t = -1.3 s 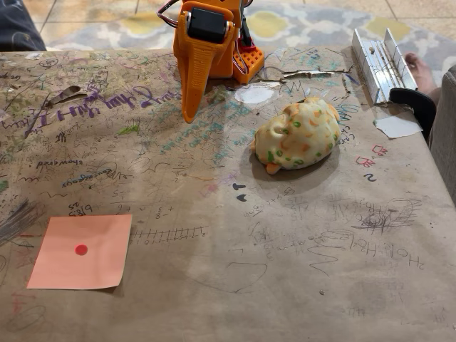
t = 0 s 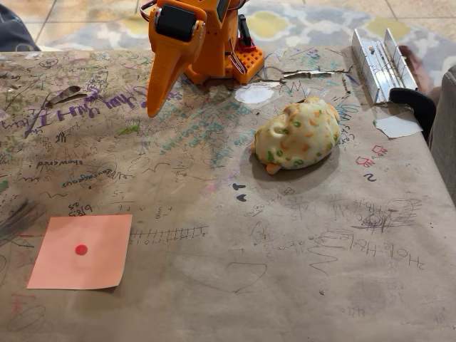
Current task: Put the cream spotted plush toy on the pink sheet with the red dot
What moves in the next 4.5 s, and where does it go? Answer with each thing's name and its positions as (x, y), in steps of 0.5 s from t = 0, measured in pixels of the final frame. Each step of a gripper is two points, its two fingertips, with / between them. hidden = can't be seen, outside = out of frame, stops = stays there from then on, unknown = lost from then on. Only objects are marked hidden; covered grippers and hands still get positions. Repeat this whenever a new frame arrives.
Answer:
cream spotted plush toy: (296, 135) (296, 135) (296, 135) (289, 132) (255, 117) (212, 34) hidden (91, 32) (98, 216) (100, 262)
orange robot gripper: (151, 117)/(154, 113) (197, 123)/(183, 122) (262, 130)/(217, 133) (305, 133)/(242, 137) (259, 120)/(228, 113) outside outside outside (63, 36)/(101, 20) outside

